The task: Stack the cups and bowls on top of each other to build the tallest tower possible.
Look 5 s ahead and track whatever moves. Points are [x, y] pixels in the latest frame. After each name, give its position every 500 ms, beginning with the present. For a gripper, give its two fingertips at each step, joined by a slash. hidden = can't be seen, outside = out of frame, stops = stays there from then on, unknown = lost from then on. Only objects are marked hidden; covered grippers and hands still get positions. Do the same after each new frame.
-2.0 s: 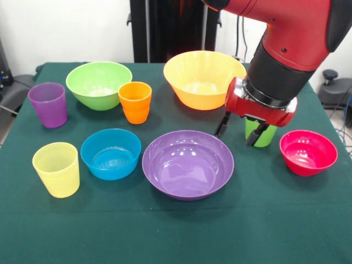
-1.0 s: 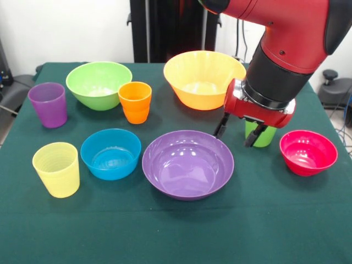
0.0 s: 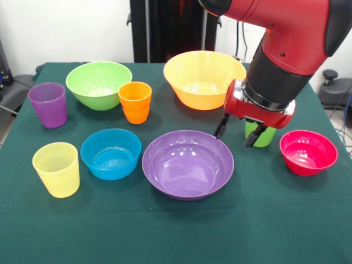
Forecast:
gripper: [244, 147]/[222, 140] [243, 147]/[221, 140] [242, 147]/[220, 140] [242, 147]/[220, 140] [241, 151]/[219, 144] [239, 157]/[217, 150] [235, 158]/[214, 151] [234, 157]/[213, 150] [234, 157]/[213, 150] [242, 158]/[222, 152] [251, 158]/[232, 152]

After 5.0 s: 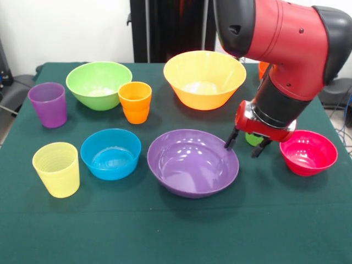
gripper: [250, 158]/[231, 152] [250, 158]/[231, 152] [250, 160]/[230, 154] [250, 161]/[230, 155] [249, 161]/[230, 155] [247, 165]/[227, 158] [244, 165]/[225, 159] [244, 165]/[225, 159] [244, 165]/[224, 159] [244, 165]/[224, 159] [233, 161]/[233, 161]

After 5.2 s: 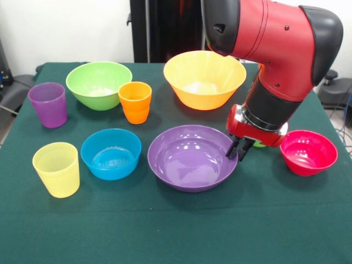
gripper: [233, 161]/[233, 161] [233, 161]/[233, 161] [233, 161]/[233, 161] [234, 161]/[234, 161] [234, 159]/[234, 159] [244, 159]/[226, 152] [245, 157]/[226, 151] [245, 158]/[225, 151] [244, 158]/[225, 151] [243, 158]/[224, 152] [240, 161]/[221, 155]

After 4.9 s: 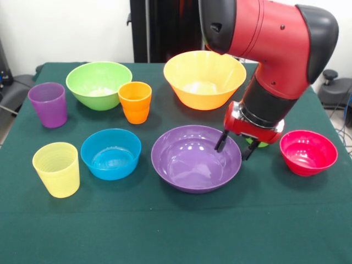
purple bowl: [196, 159] [196, 159] [195, 158] [193, 157] [193, 156] [193, 157] [193, 156] [189, 155] [187, 154] [189, 153] [195, 148]
gripper: [240, 160]/[222, 154] [236, 166]/[219, 160] [235, 167]/[221, 162] [227, 164]/[226, 163] [228, 163]/[228, 163] [228, 163]/[228, 163] [228, 161]/[228, 161] [226, 159]/[226, 159] [224, 158]/[224, 158] [225, 157]/[225, 157] [232, 151]/[232, 151]

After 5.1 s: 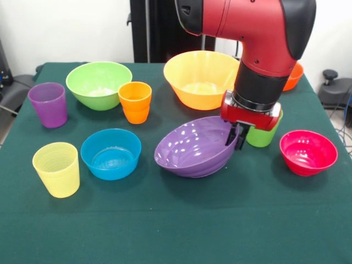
purple bowl: [197, 147] [202, 145] [201, 144] [201, 143] [202, 142] [204, 140] [205, 135] [206, 130] [197, 126] [186, 123] [179, 122]
gripper: [233, 150]/[233, 150] [239, 146]/[239, 146] [239, 146]/[239, 146] [238, 144]/[238, 144] [239, 143]/[239, 143] [240, 141]/[240, 141] [242, 139]/[242, 139] [242, 134]/[242, 134] [233, 129]/[233, 129] [221, 129]/[221, 129] [213, 128]/[213, 128]

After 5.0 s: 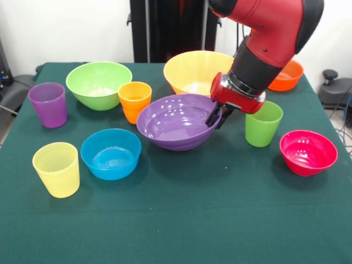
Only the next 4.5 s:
purple bowl: [179, 122] [173, 123] [174, 126] [176, 128] stops
gripper: [212, 128]/[212, 128] [205, 130]/[205, 130] [204, 130]/[204, 130] [212, 134]/[196, 127] [211, 133]/[195, 127] [215, 137]/[198, 130] [219, 140]/[201, 133] [238, 140]/[219, 134] [249, 128]/[229, 123] [251, 122]/[231, 117]

